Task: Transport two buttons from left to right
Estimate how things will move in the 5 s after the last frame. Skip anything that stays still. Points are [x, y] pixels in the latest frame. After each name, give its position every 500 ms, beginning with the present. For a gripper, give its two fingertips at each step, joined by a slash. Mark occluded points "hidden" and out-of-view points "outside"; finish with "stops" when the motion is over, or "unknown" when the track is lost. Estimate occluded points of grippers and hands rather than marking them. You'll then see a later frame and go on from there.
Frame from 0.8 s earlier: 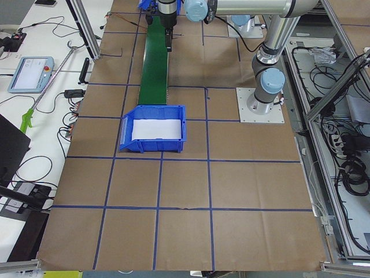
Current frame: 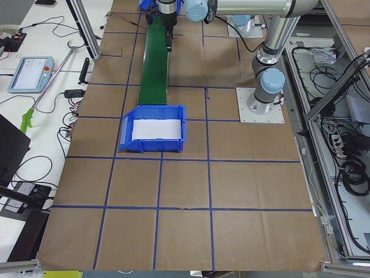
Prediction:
robot's right gripper: outside [157, 1]/outside [155, 1]/outside outside outside outside outside outside stops

